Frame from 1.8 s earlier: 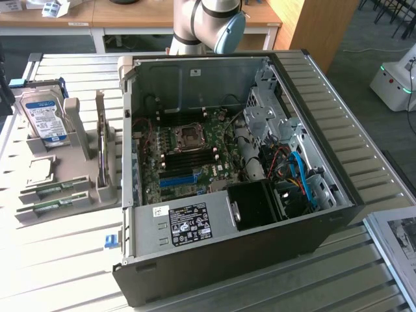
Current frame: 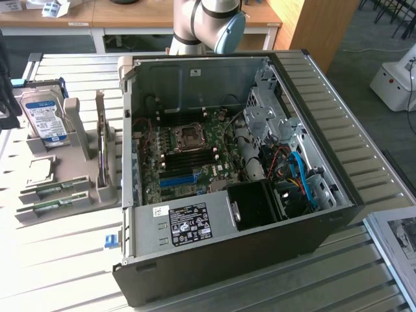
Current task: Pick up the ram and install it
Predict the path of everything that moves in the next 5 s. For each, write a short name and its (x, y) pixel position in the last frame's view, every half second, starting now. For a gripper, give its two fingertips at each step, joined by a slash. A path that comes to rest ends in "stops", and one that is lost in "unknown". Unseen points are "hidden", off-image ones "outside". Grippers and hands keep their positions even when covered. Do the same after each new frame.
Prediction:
robot gripper: (12, 128)/(14, 123) (15, 133)/(17, 127) (17, 137)/(19, 132) (19, 142)/(21, 136) (22, 146)/(24, 141) (24, 150)/(26, 145) (27, 155)/(29, 150) (30, 159)/(31, 154) (32, 163)/(34, 158) (34, 167)/(36, 162) (37, 170)/(38, 165)

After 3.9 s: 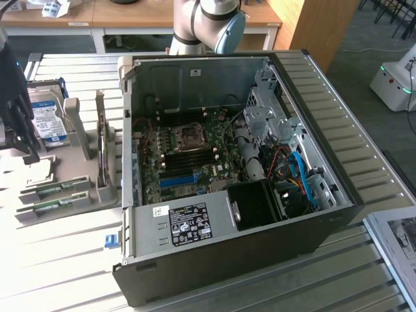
robot gripper: (32, 162)/(33, 157) (34, 166)/(35, 161) (36, 170)/(37, 164) (38, 173)/(39, 168) (40, 177)/(42, 172) (41, 182)/(42, 176) (41, 187)/(42, 181) (40, 191)/(42, 186) (39, 195)/(41, 190) stops

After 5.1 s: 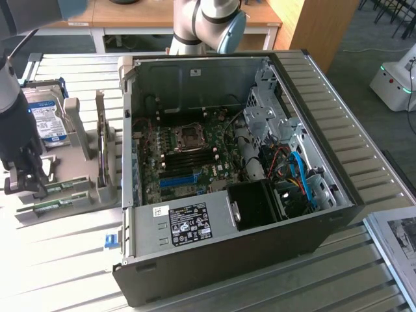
robot gripper: (41, 197)/(42, 192) (45, 196)/(47, 191) (50, 195)/(51, 190) (55, 195)/(56, 190) (56, 194)/(57, 189) (56, 195)/(58, 190) (57, 197)/(58, 192) (59, 199)/(60, 194) stops

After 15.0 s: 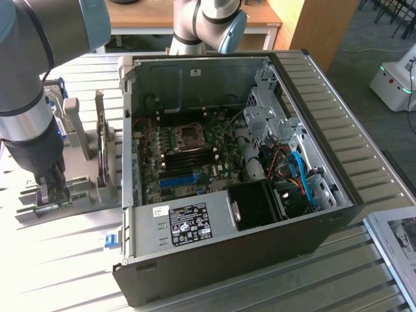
green RAM stick: (54, 206) (54, 206) (54, 206) (53, 205) (51, 204) (50, 201) (48, 198) (46, 196) (44, 192) (41, 187) (39, 182)
robot gripper: (63, 204)/(64, 203) (63, 204)/(64, 203) (63, 204)/(64, 203) (62, 203)/(63, 201) (61, 201)/(62, 199) (60, 198)/(61, 197) (59, 195)/(59, 194) (57, 192)/(58, 191) (55, 188)/(56, 187) (53, 184)/(54, 183) (51, 179)/(51, 178)

